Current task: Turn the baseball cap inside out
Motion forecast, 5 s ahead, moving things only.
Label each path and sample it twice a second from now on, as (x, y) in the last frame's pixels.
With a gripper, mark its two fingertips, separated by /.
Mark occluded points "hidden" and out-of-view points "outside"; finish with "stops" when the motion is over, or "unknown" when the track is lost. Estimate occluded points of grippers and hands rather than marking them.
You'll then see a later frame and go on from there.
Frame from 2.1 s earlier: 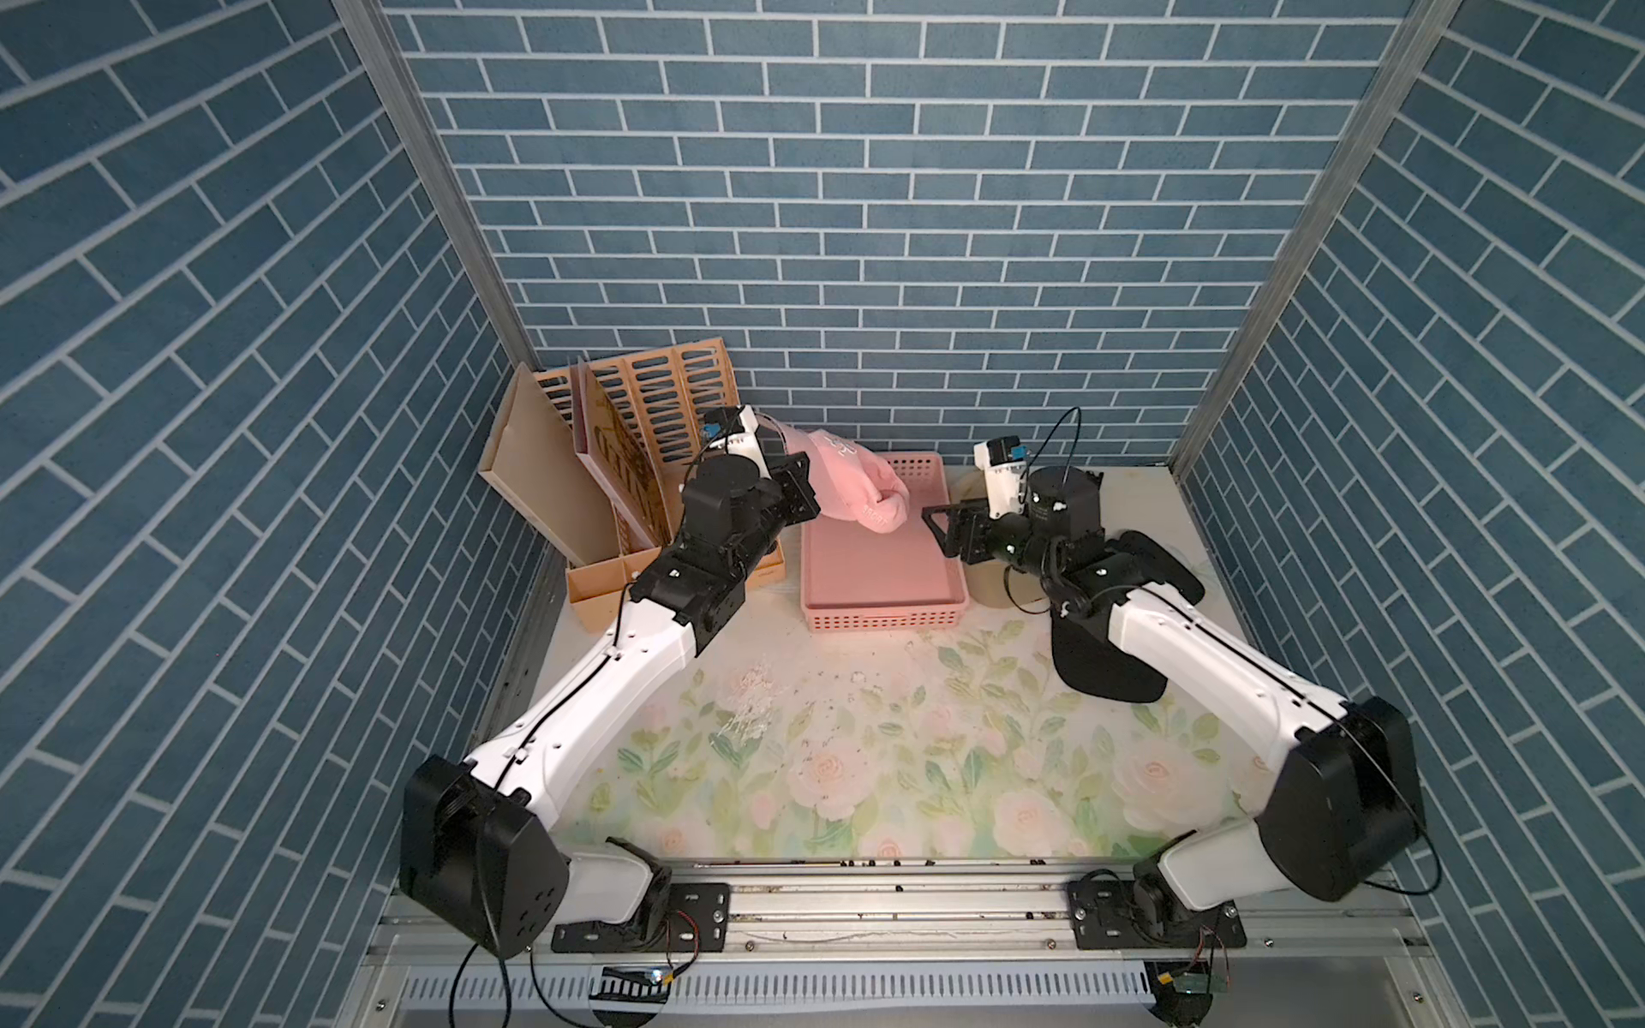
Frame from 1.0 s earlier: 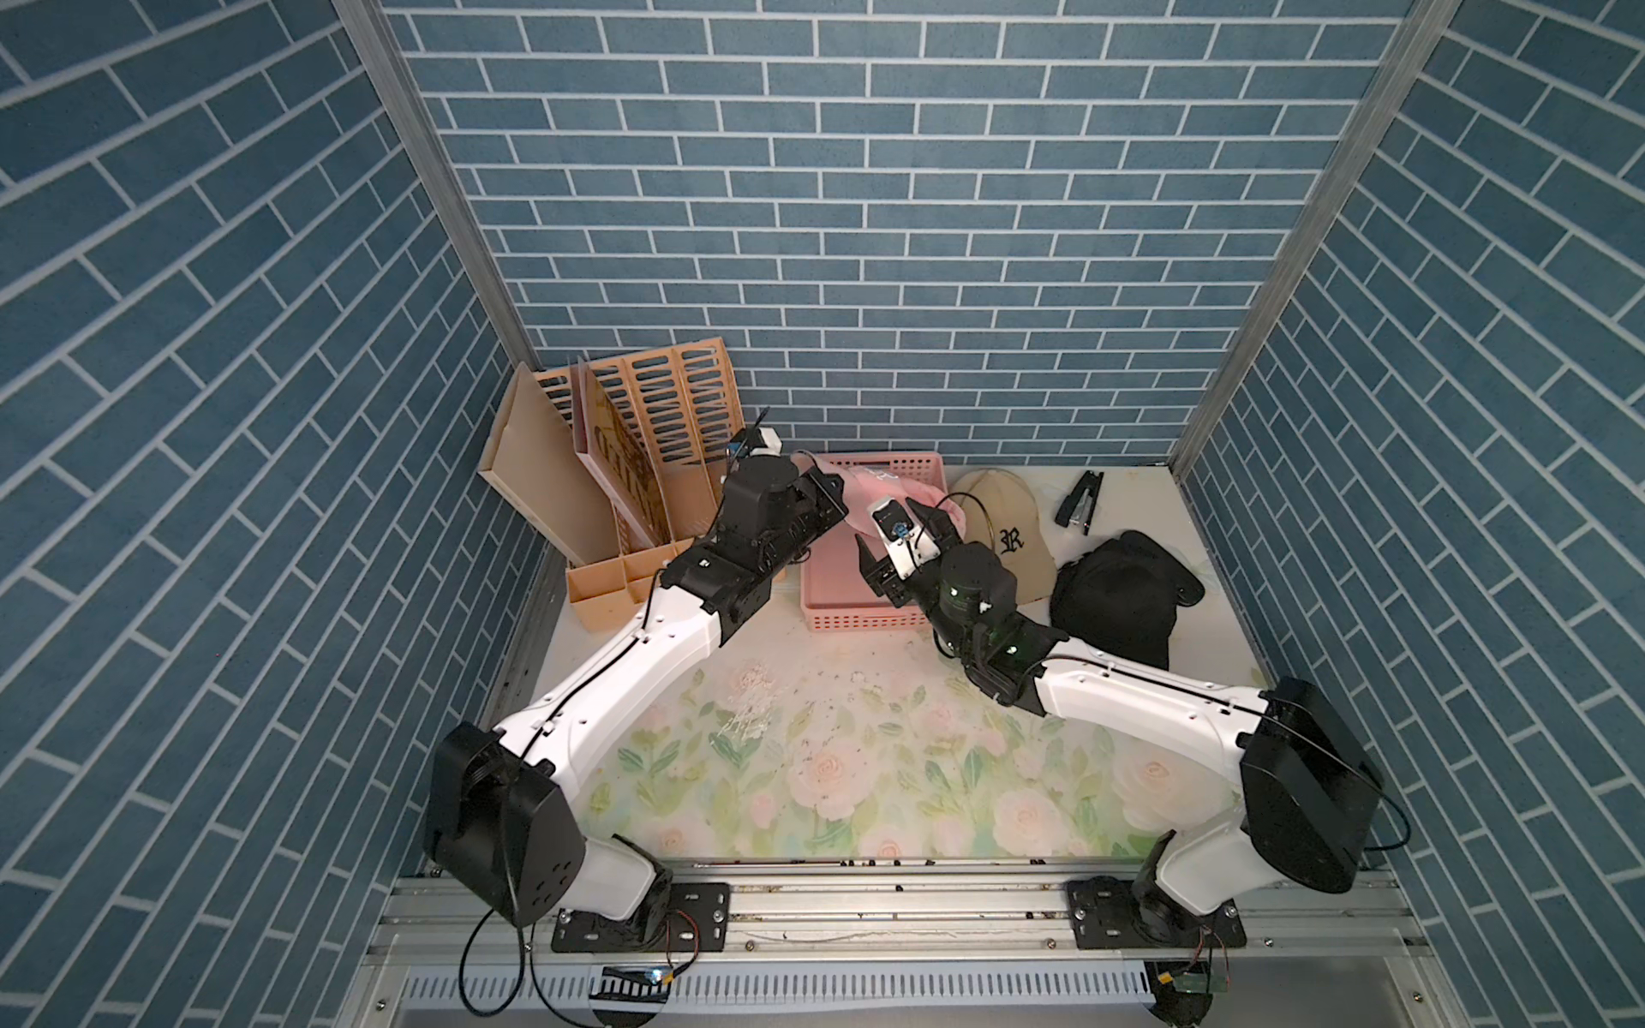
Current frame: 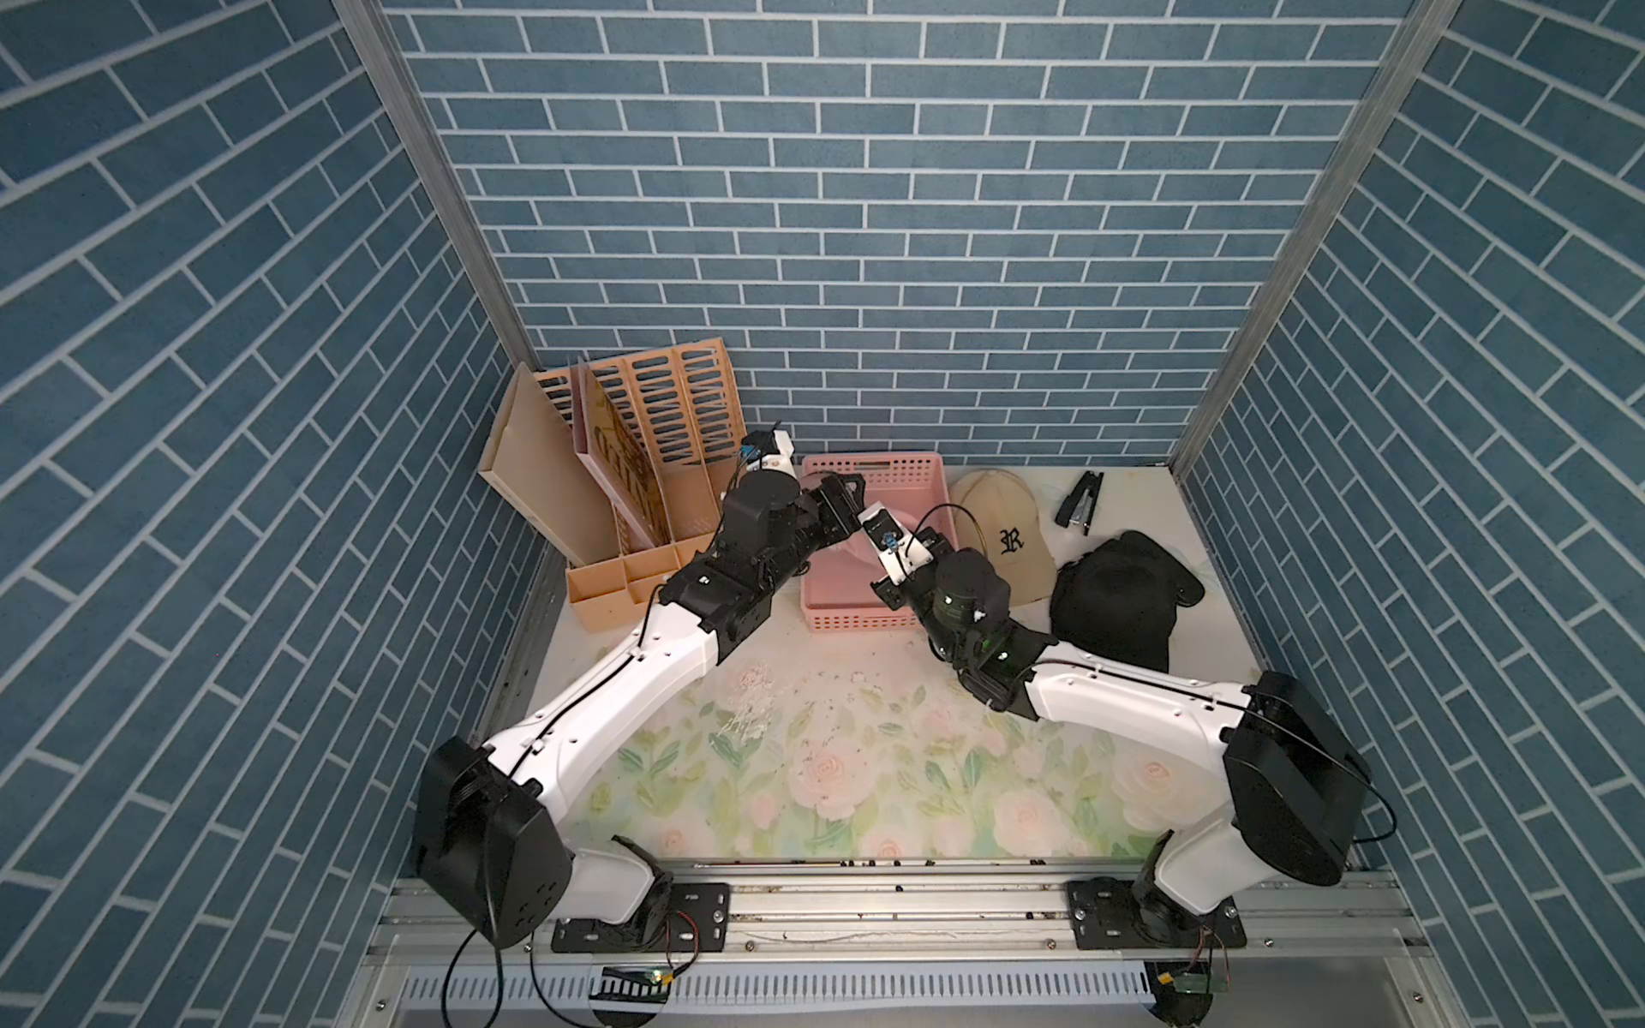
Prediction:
pink baseball cap: (905, 545) (886, 533) (872, 519) (876, 492) (879, 465) (888, 453) (903, 466) (866, 457) stops
robot's left gripper: (822, 495)/(859, 478) (772, 485)/(834, 502) (798, 490)/(846, 514) (843, 499)/(846, 501) (837, 464)/(841, 465) (852, 460)/(857, 460) (873, 486)/(877, 486) (830, 479)/(835, 478) (837, 475)/(842, 474) (808, 477)/(813, 476) (835, 471)/(840, 471)
robot's right gripper: (879, 520)/(882, 518) (911, 498)/(914, 496) (895, 505)/(898, 502) (910, 487)/(912, 484) (940, 495)/(974, 476) (925, 520)/(936, 514) (866, 491)/(897, 478) (903, 506)/(922, 497) (822, 519)/(834, 511) (858, 546)/(892, 529) (896, 529)/(928, 519)

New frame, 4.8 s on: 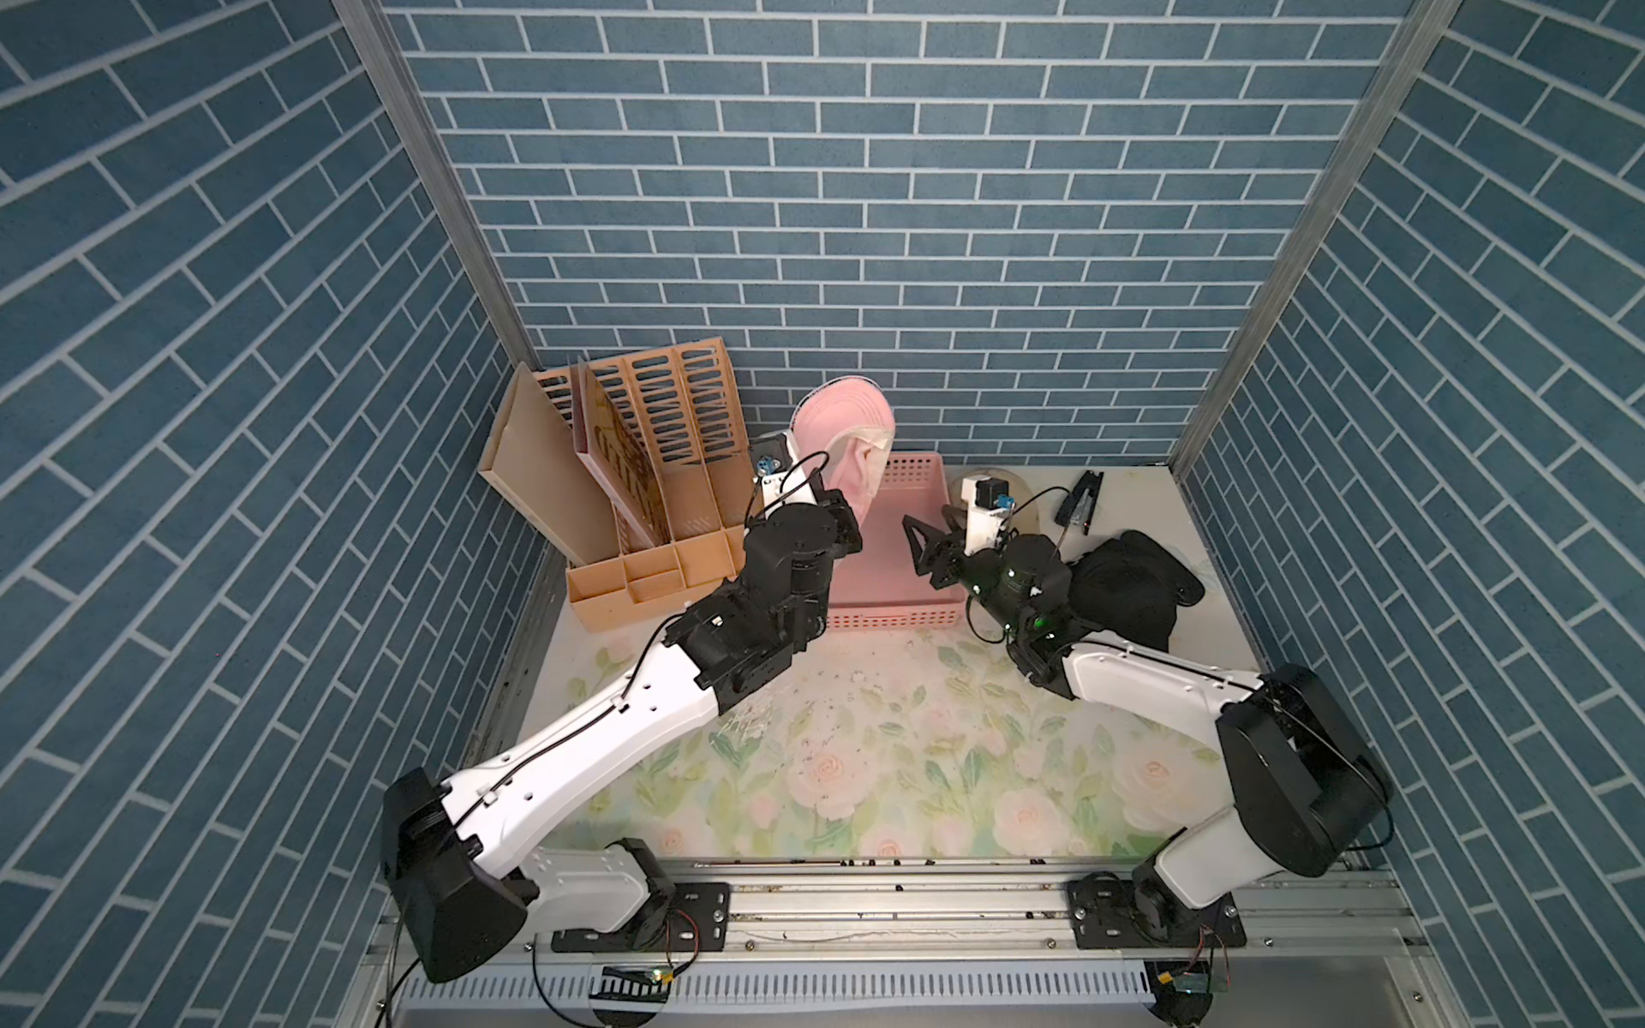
pink baseball cap: (840, 450) (883, 468) (905, 481) (899, 495) (875, 513) (887, 492) (892, 472) (885, 471) (881, 472) (883, 482) (887, 493)
robot's left gripper: (813, 475)/(818, 474) (851, 469)/(856, 470) (864, 482)/(869, 483) (839, 472)/(844, 472) (815, 493)/(820, 494) (832, 466)/(837, 466) (856, 477)/(861, 478) (846, 469)/(851, 470) (847, 470)/(852, 471) (831, 467)/(836, 468) (849, 479)/(854, 480)
robot's right gripper: (903, 520)/(939, 511) (893, 528)/(923, 515) (915, 512)/(945, 499) (926, 505)/(930, 504) (942, 520)/(949, 520) (884, 552)/(892, 548) (822, 544)/(828, 538) (846, 562)/(851, 557) (879, 478)/(882, 478) (887, 502)/(891, 501) (866, 456)/(866, 456)

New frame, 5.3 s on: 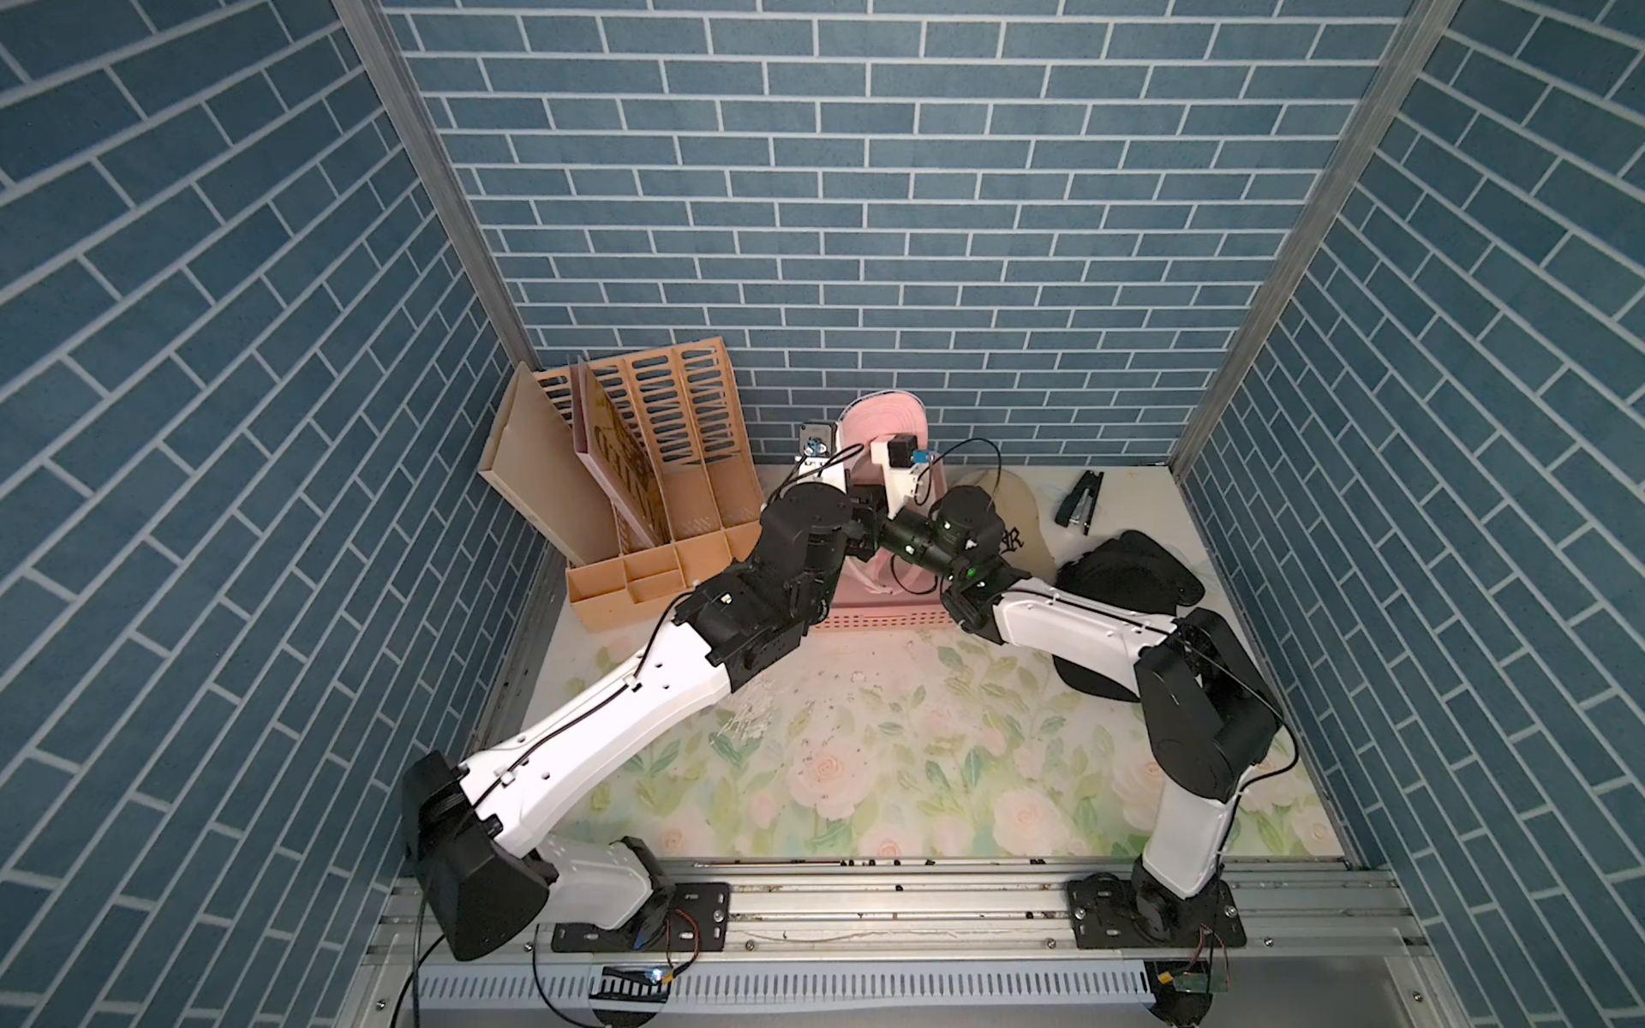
pink baseball cap: (884, 488) (871, 483) (868, 487) (865, 492) (864, 492) (862, 489) (863, 488) (879, 491) (872, 487) (840, 495) (805, 514)
robot's left gripper: (844, 475)/(849, 475) (833, 471)/(838, 471) (841, 486)/(846, 486) (833, 491)/(837, 491) (821, 480)/(826, 480) (826, 470)/(831, 470) (819, 471)/(824, 471) (850, 483)/(855, 484) (834, 477)/(839, 477) (807, 498)/(811, 498) (825, 514)/(829, 515)
robot's right gripper: (816, 490)/(817, 490) (817, 538)/(817, 538) (850, 465)/(851, 465) (886, 464)/(886, 464) (862, 487)/(863, 487) (796, 508)/(796, 508) (817, 571)/(817, 571) (879, 460)/(880, 460) (890, 487)/(907, 488) (906, 480)/(933, 482) (929, 488)/(954, 496)

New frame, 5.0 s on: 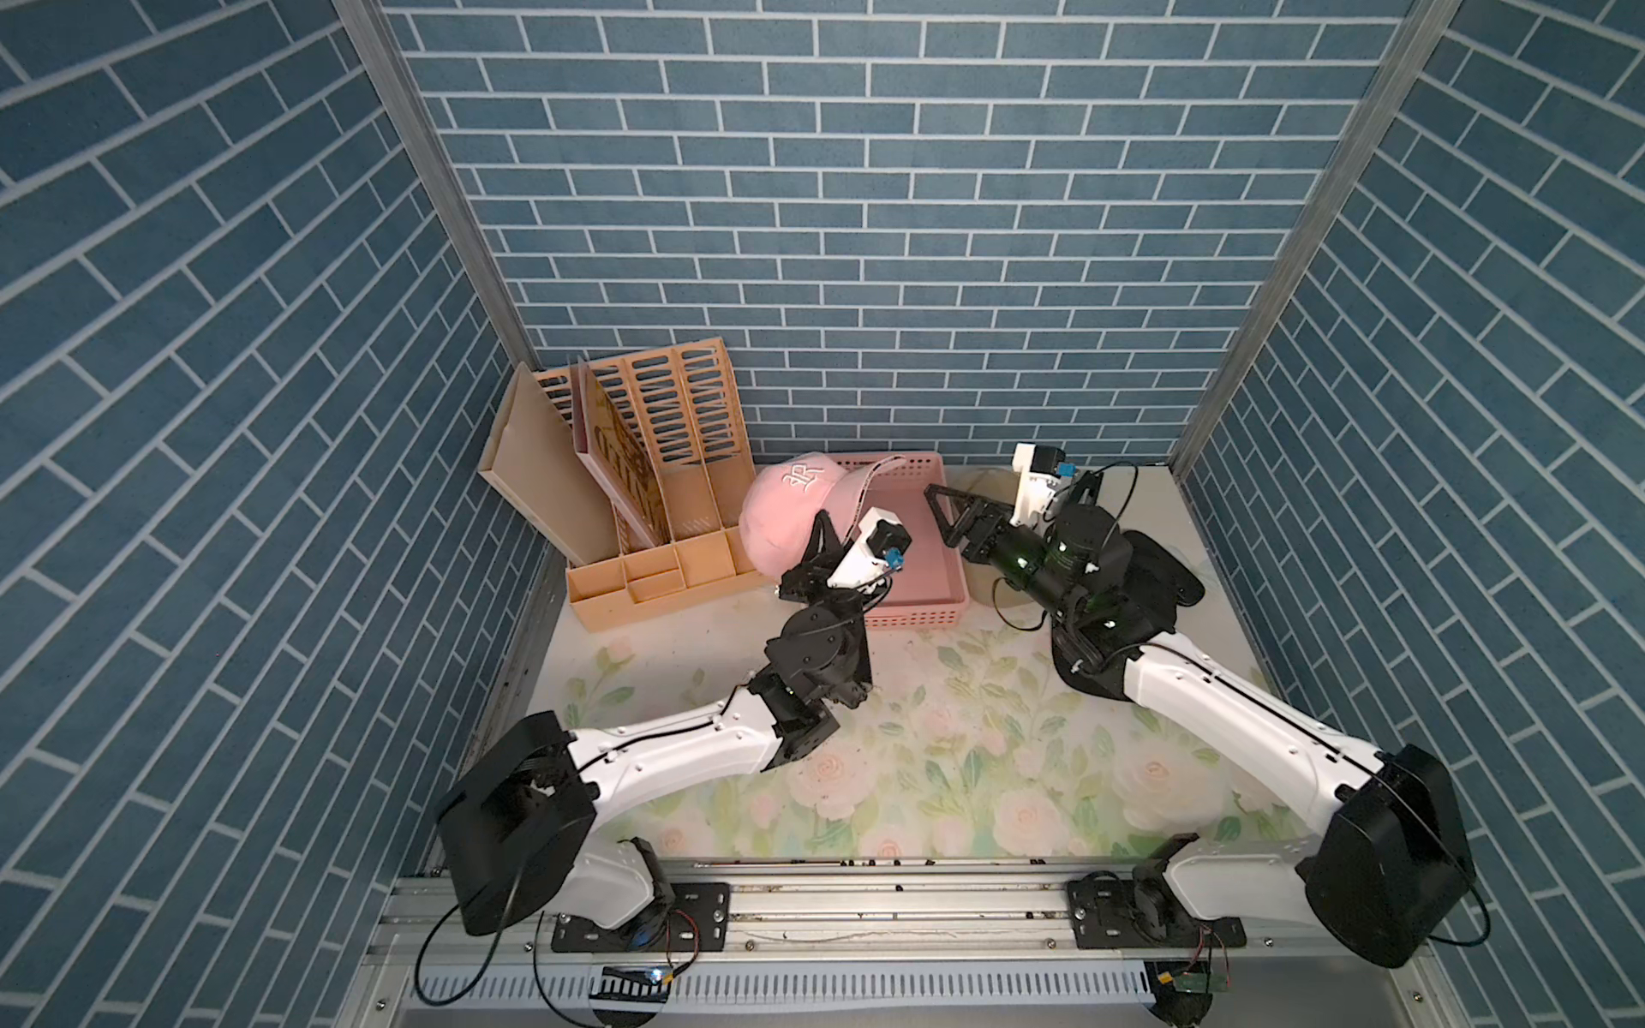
pink baseball cap: (805, 514) (814, 535) (799, 546) (791, 549) (815, 545) (812, 547) (863, 573) (866, 626) (855, 649) (848, 626) (833, 633)
robot's left gripper: (825, 514)/(829, 515) (848, 537)/(851, 539) (836, 558)/(838, 560) (828, 561)/(830, 562) (850, 569)/(852, 571) (840, 554)/(886, 592) (795, 538)/(872, 575) (706, 501)/(787, 502) (685, 516)/(761, 507) stops
robot's right gripper: (929, 488)/(954, 496) (908, 491)/(927, 503) (890, 502)/(899, 510) (876, 510)/(885, 520) (847, 553)/(848, 554) (848, 550)/(849, 551) (903, 559)/(905, 560) (893, 653)/(894, 654) (888, 666)/(889, 667) (889, 644)/(890, 644) (879, 648)/(880, 649)

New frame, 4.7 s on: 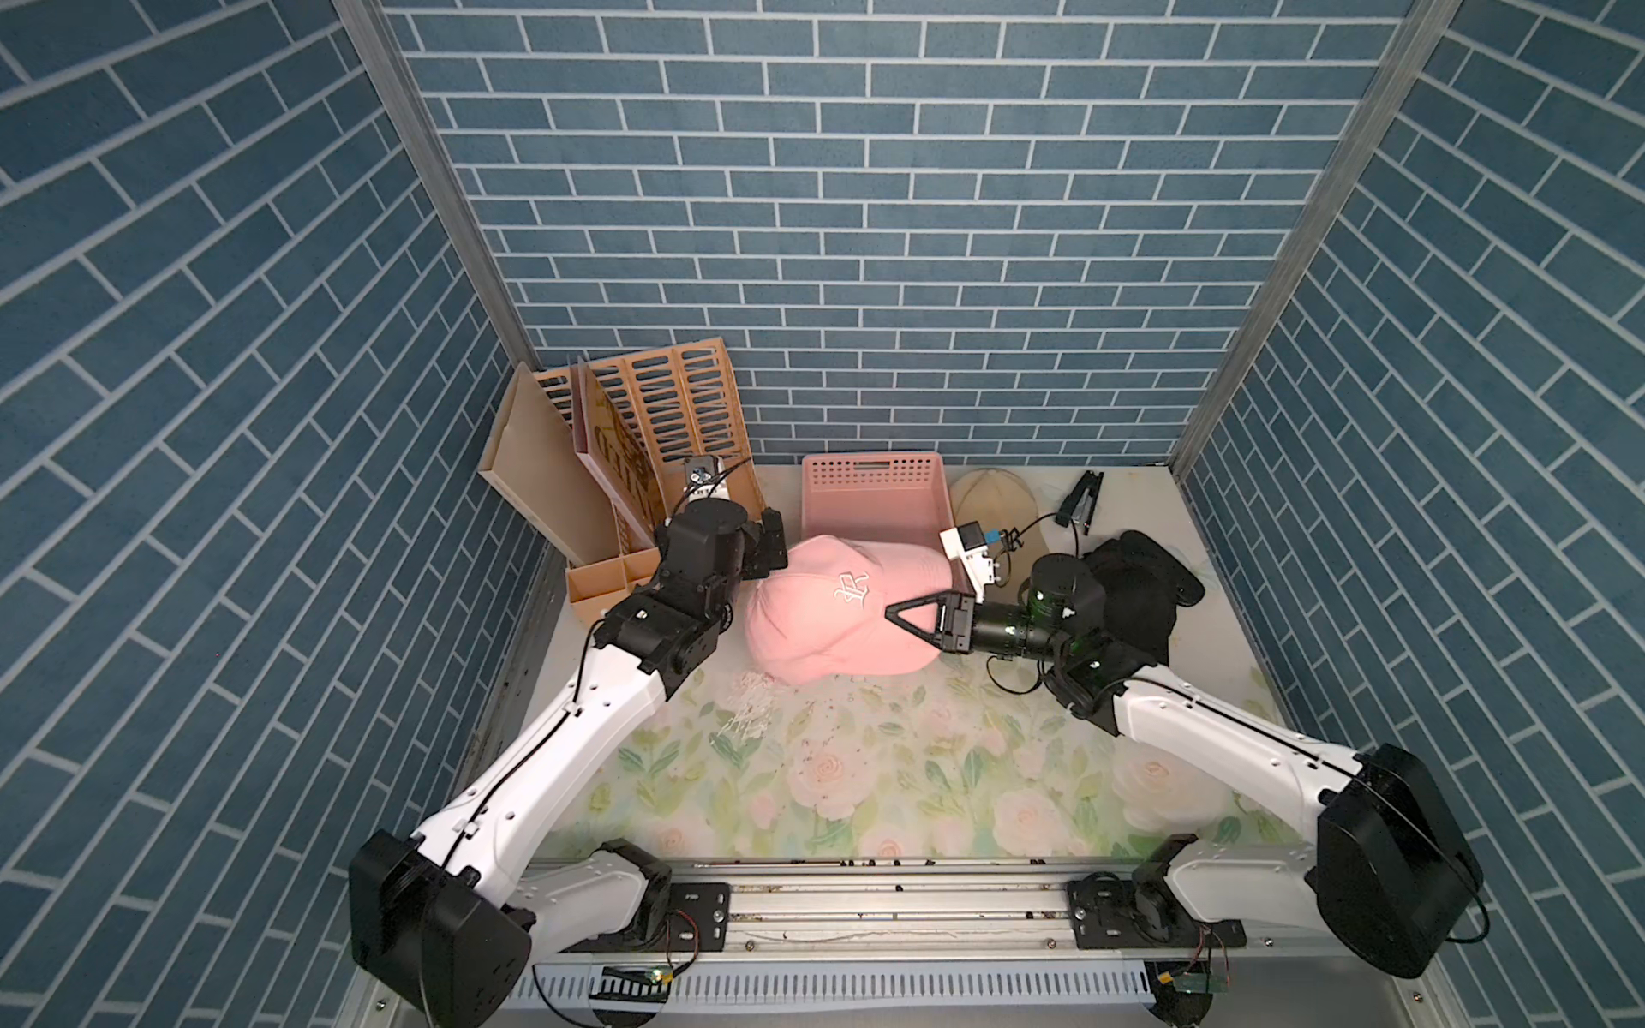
pink baseball cap: (843, 609) (826, 649) (828, 668) (842, 676) (854, 681) (859, 681) (856, 682) (851, 683) (846, 684) (838, 607) (828, 627)
robot's left gripper: (695, 521)/(769, 513) (692, 519)/(767, 511) (690, 518)/(764, 509) (687, 512)/(762, 504) (691, 511)/(766, 505) (683, 521)/(757, 516) (685, 599)/(746, 592) (678, 593)/(741, 583) (673, 578)/(737, 568) stops
robot's right gripper: (887, 611)/(888, 612) (865, 671)/(866, 672) (858, 669)/(859, 669) (876, 671)/(878, 672) (893, 682)/(920, 694) (948, 661)/(998, 665) (927, 666)/(966, 662) (927, 691)/(963, 688) (926, 670)/(927, 670) (930, 614)/(930, 613) (912, 637)/(913, 636)

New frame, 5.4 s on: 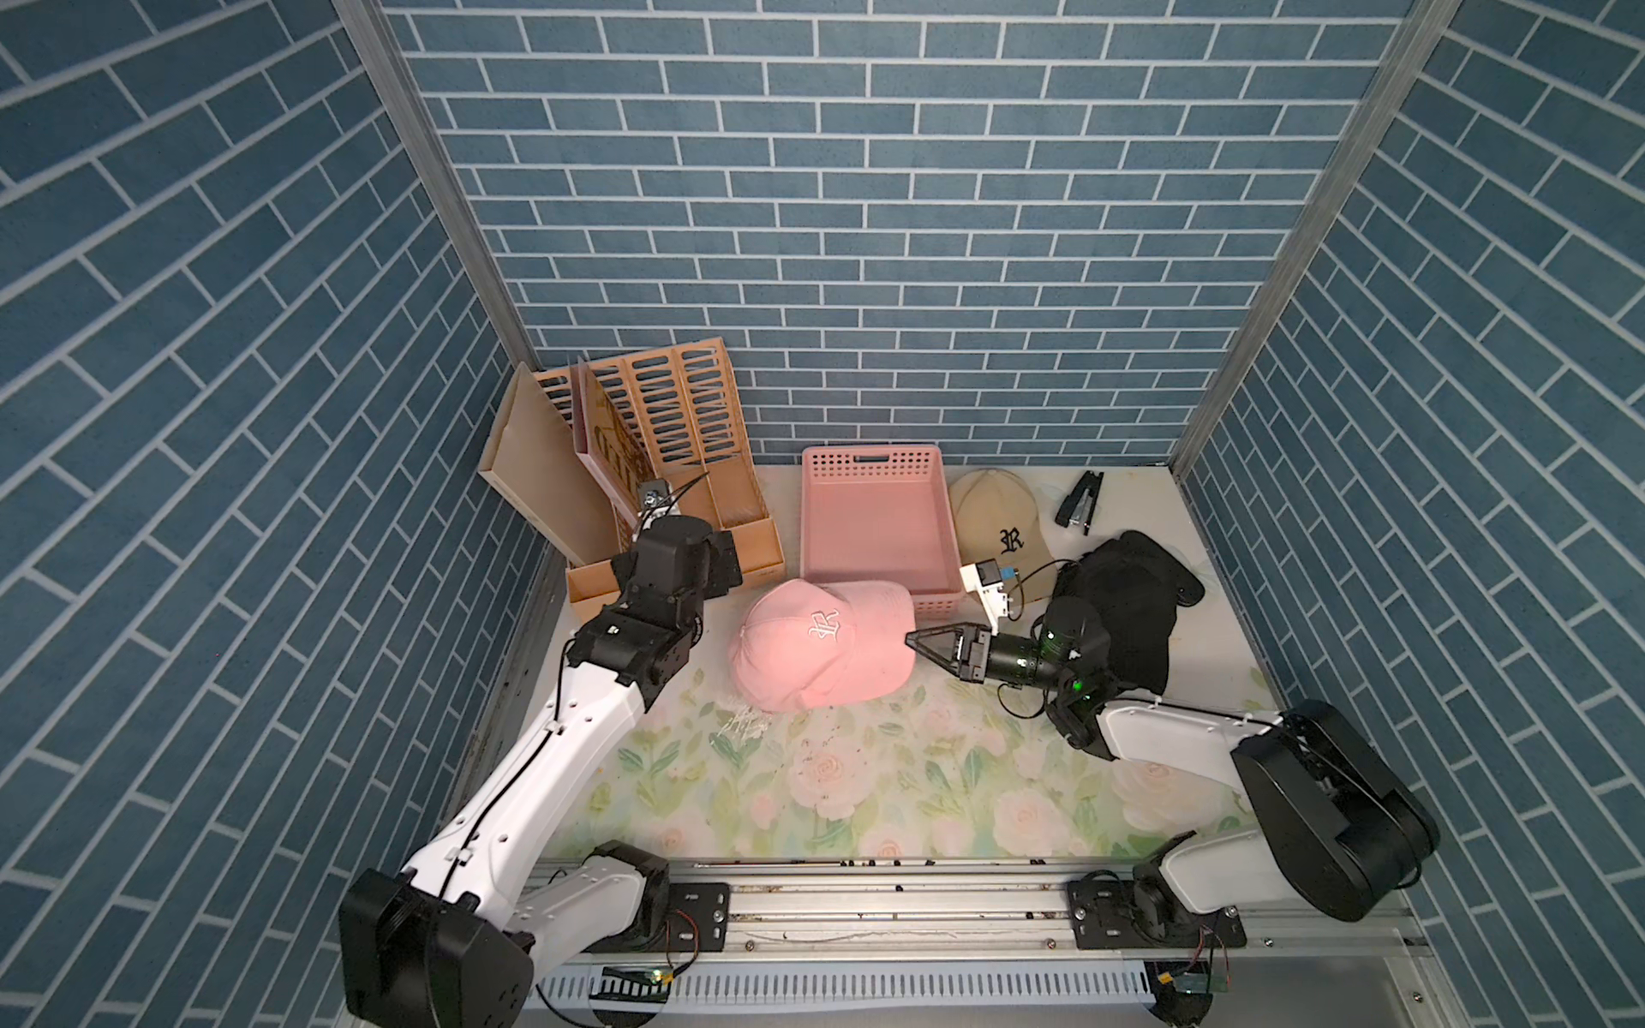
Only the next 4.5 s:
pink baseball cap: (820, 642) (825, 663) (835, 686) (838, 686) (838, 675) (838, 664) (837, 651) (832, 647) (827, 661) (825, 666)
robot's right gripper: (906, 639)/(907, 639) (912, 656)/(912, 656) (911, 678)/(923, 682) (930, 683)/(960, 683) (925, 690)/(951, 690) (922, 669)/(922, 669) (935, 652)/(935, 652) (926, 654)/(926, 654) (917, 662)/(917, 663) (911, 673)/(911, 673)

